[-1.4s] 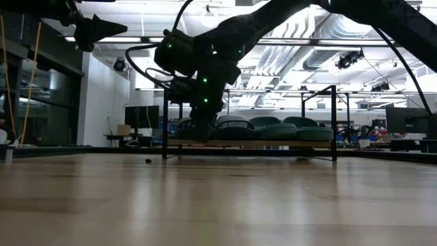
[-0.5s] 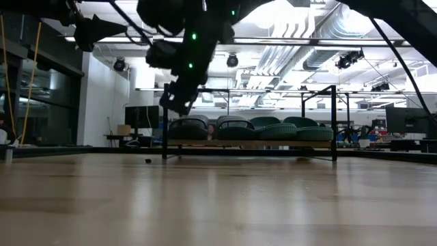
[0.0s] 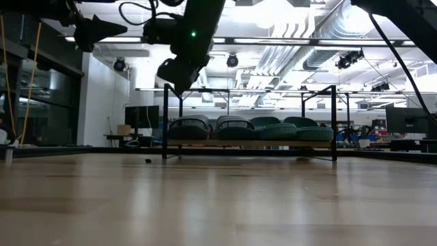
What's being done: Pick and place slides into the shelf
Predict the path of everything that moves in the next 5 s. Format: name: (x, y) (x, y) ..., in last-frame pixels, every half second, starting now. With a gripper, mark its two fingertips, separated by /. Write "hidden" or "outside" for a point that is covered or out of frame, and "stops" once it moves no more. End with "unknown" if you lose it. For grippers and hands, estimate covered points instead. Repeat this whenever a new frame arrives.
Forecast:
robot's left gripper: (127, 30)/(122, 6) (125, 35)/(121, 14) (120, 33)/(114, 10) (117, 31)/(108, 8) (117, 32)/(108, 9) (117, 32)/(108, 9) (117, 32)/(109, 10) (116, 30)/(110, 13) (117, 26)/(111, 10) (115, 25)/(108, 12) (117, 27)/(110, 15)
robot's right gripper: (180, 93)/(183, 87) (144, 78)/(148, 78) (145, 38)/(147, 43) (155, 25)/(156, 32) outside outside outside outside outside outside outside

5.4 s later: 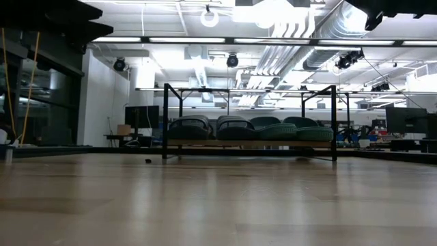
robot's left gripper: (114, 30)/(107, 19) (109, 34)/(101, 22) (111, 27)/(102, 14) (112, 32)/(103, 19) (113, 36)/(104, 25) (114, 48)/(106, 40) (113, 52)/(103, 44) stops
robot's right gripper: outside outside (341, 0)/(341, 1) (344, 2)/(343, 3) (343, 4)/(342, 5) (332, 35)/(332, 35) (330, 59)/(330, 60) (332, 83)/(331, 83) stops

